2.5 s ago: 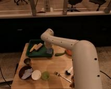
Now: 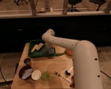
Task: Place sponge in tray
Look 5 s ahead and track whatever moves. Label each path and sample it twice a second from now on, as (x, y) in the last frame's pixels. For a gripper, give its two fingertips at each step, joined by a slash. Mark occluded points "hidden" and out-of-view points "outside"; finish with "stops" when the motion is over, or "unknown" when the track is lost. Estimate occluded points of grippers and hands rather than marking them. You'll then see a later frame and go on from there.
blue-gray sponge: (51, 50) (51, 50) (50, 50) (48, 50) (49, 50) stops
robot's right gripper: (51, 49)/(50, 49) (50, 49)/(49, 49) (51, 48)/(45, 49) (52, 47)/(42, 49) (52, 47)/(42, 49) (52, 46)/(41, 48) stops

